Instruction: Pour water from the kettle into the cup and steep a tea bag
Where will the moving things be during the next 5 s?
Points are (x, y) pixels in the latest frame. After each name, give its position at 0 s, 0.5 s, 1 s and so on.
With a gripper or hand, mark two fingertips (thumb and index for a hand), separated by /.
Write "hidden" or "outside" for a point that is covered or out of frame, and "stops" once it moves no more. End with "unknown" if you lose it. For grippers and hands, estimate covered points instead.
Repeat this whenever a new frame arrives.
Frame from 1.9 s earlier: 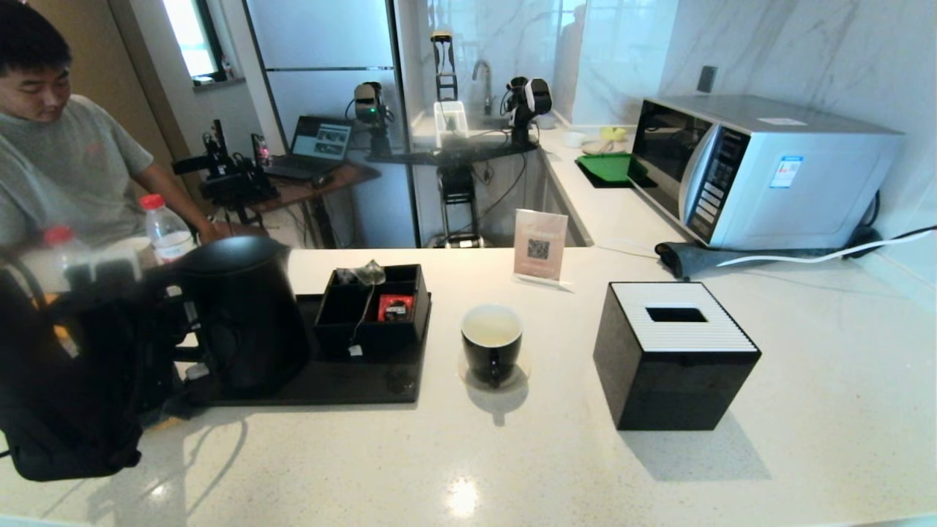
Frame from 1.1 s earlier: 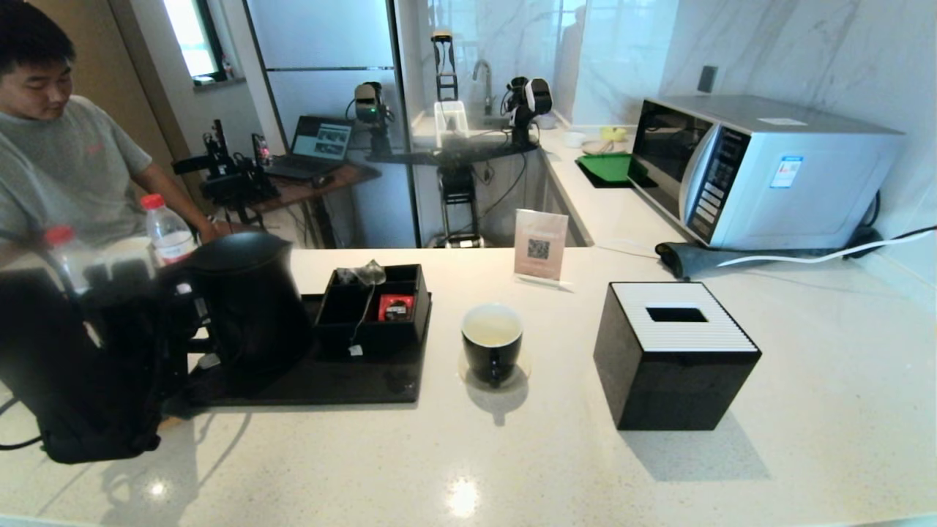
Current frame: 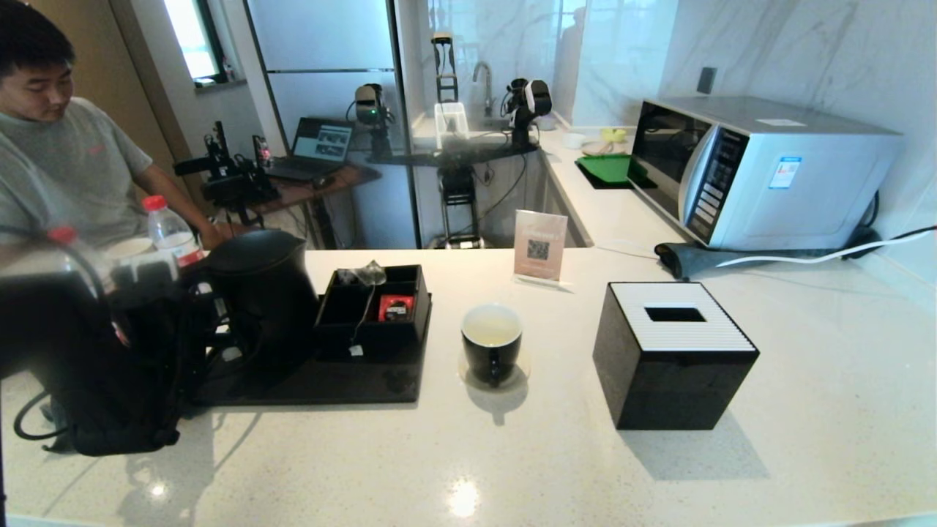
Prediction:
robot's left gripper: (172, 289)/(189, 284) (172, 293)/(195, 287) (156, 299)/(211, 285) (147, 302)/(216, 286) (132, 316)/(212, 297) (128, 340)/(184, 326) (124, 354)/(127, 354) (104, 342)/(107, 342) (119, 346)/(122, 345) (109, 410)/(111, 410) (123, 437)/(126, 437)

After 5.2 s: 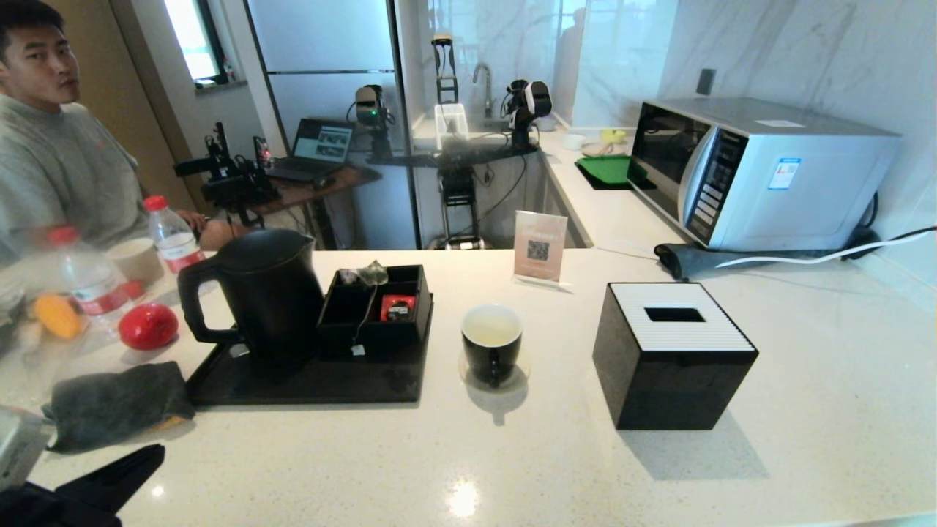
hand on the left: (224, 224)/(237, 233) (224, 224)/(237, 233) (224, 222)/(237, 231) (128, 162)/(137, 158) (53, 108)/(56, 96) (48, 89)/(45, 79) (66, 98)/(66, 87) (92, 97)/(96, 85) (103, 100)/(105, 88) (108, 105)/(116, 95) (210, 161)/(218, 153)
robot's left gripper: (159, 439)/(161, 440) (201, 405)/(203, 406) (259, 316)/(260, 317) (321, 263)/(323, 264) (347, 245)/(379, 258) (352, 244)/(393, 262) (345, 249)/(390, 268) (343, 245)/(389, 263) (347, 246)/(393, 265) (357, 249)/(391, 263) (374, 254)/(375, 255)

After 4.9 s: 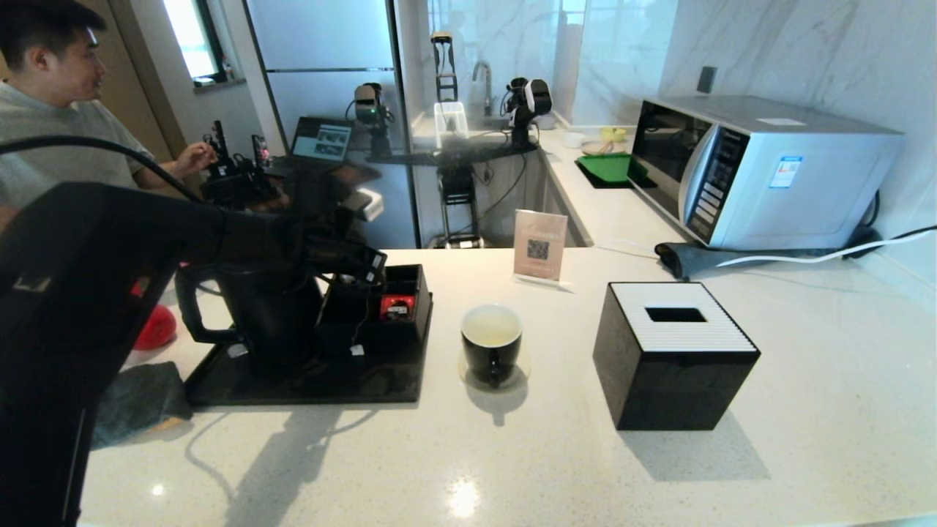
pyramid tea bag with string: (372, 274) (372, 273) (372, 268) (372, 255) (372, 242) (371, 230) (364, 226) (363, 222) stops
hand on the left: (206, 158)/(214, 149) (234, 174)/(245, 172) (227, 154)/(231, 142) outside outside outside outside outside outside outside outside
robot's left gripper: (374, 254)/(375, 255) (374, 250)/(376, 251) (371, 236)/(372, 237) (374, 223)/(375, 224) (380, 203)/(381, 204) (374, 195)/(376, 196) (365, 192)/(366, 192) (364, 189)/(365, 190) (364, 185)/(365, 185) stops
robot's right gripper: outside outside outside outside outside outside outside outside outside outside (892, 347)/(893, 346)

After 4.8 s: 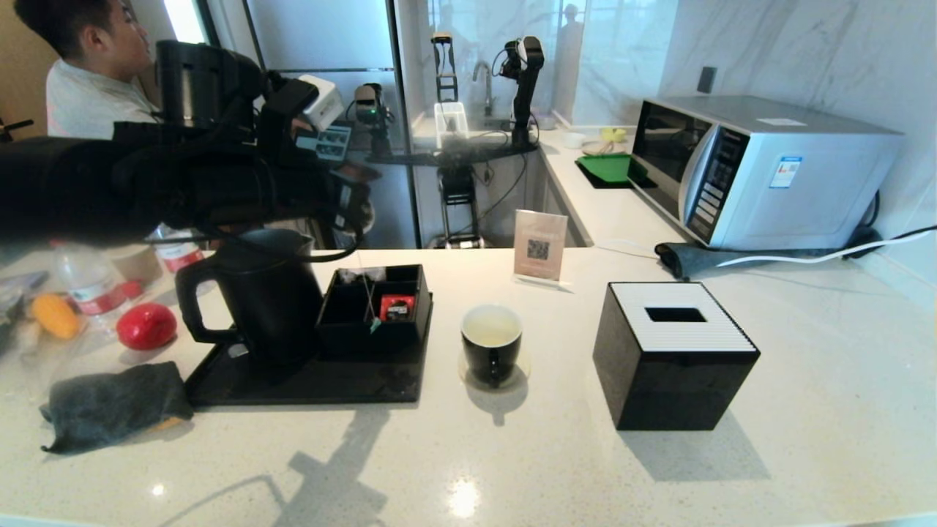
pyramid tea bag with string: (363, 217) (371, 214) (376, 208) (382, 200) (389, 194) (400, 182) (416, 177) (434, 177) stops
hand on the right: outside (303, 117)/(315, 119) (306, 107)/(321, 111) (309, 101)/(326, 104) (310, 100)/(328, 102) outside outside outside outside outside outside
robot's left gripper: (363, 182)/(365, 182) (375, 178)/(376, 178) (379, 171)/(380, 172) (387, 162)/(388, 163) (395, 157)/(397, 158) (406, 143)/(408, 144) (421, 138)/(422, 138) (440, 134)/(442, 135) stops
robot's right gripper: outside (755, 243)/(756, 242) (545, 209)/(546, 208) (466, 238)/(479, 230) (426, 265)/(461, 241) (396, 289)/(440, 256) (384, 282)/(432, 250) (383, 289)/(431, 256) (384, 303)/(432, 268) (390, 308)/(432, 276) (410, 293)/(417, 287)

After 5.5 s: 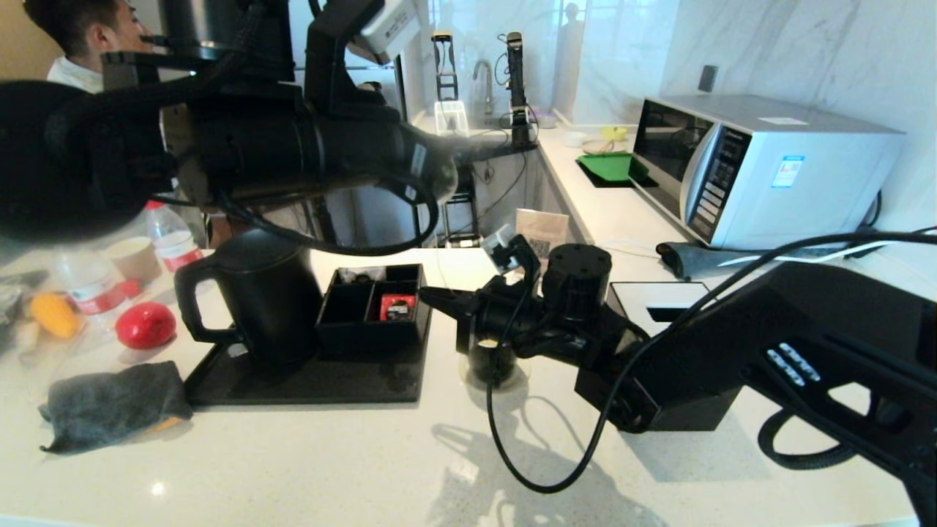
pyramid tea bag with string: (444, 180) (442, 204) (441, 228) (442, 241) (446, 246) (452, 245) (459, 254) (491, 293) (472, 314) (517, 308) (502, 311)
hand on the right: outside outside (310, 132)/(322, 132) (315, 136)/(326, 136) (322, 141)/(332, 141) outside outside outside outside (300, 98)/(318, 100) (303, 97)/(320, 100)
robot's left gripper: (448, 136)/(450, 137) (450, 165)/(452, 165) (448, 191)/(450, 192) (447, 201)/(449, 202) (450, 205)/(452, 206) (456, 209)/(458, 210) (460, 214)/(462, 215) (453, 211)/(468, 220) (424, 210)/(472, 234) (401, 219)/(462, 241) (390, 222)/(452, 245)
robot's right gripper: (420, 283)/(421, 282) (436, 266)/(437, 266) (440, 237)/(441, 237) (443, 221)/(444, 221) (449, 211)/(450, 210) (452, 209)/(453, 208) (454, 207)/(455, 207) (456, 207)/(457, 207) (469, 200)/(470, 199) (480, 191)/(481, 191) (481, 190)/(482, 190)

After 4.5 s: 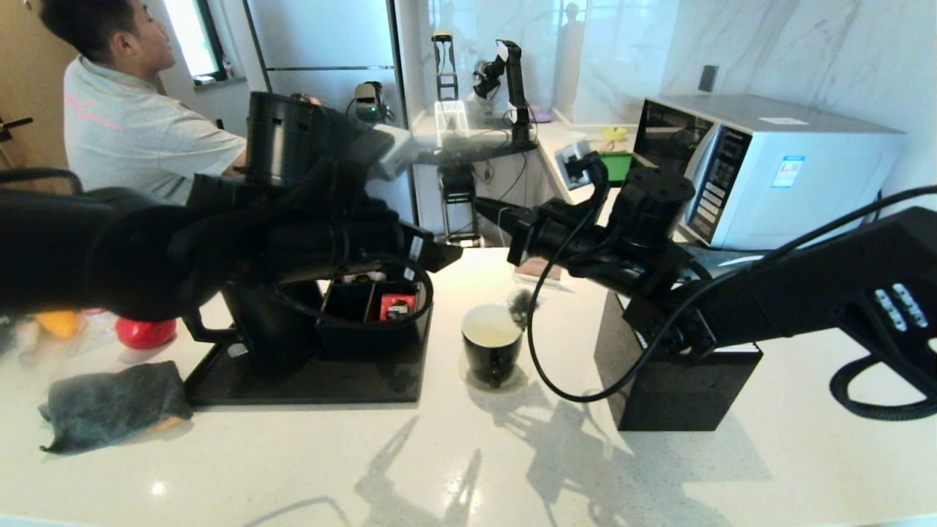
pyramid tea bag with string: (521, 307) (501, 312) (496, 310) (493, 308) (490, 306) (487, 306) (483, 306) (482, 307) (483, 307) (517, 302) (488, 315)
hand on the right: (300, 98)/(318, 100) (303, 97)/(320, 100) (305, 101)/(323, 105) (308, 106)/(325, 111) (310, 111)/(328, 117) (313, 114)/(330, 121) (316, 117)/(331, 125) (317, 119)/(331, 129) (312, 113)/(324, 128) (298, 106)/(311, 112) (300, 122)/(312, 129)
robot's left gripper: (400, 219)/(461, 242) (391, 223)/(449, 245) (394, 240)/(396, 240) (352, 257)/(354, 258) (290, 271)/(292, 272) (240, 334)/(242, 335) (175, 391)/(178, 391) (114, 472)/(116, 473) outside stops
robot's right gripper: (480, 191)/(481, 190) (481, 190)/(482, 190) (480, 193)/(481, 192) (483, 181)/(484, 181) (483, 178)/(484, 177) (485, 175)/(486, 174) (485, 177)/(486, 176) (486, 171)/(487, 170) (485, 176)/(487, 175) (485, 178)/(487, 178) (484, 185)/(485, 184)

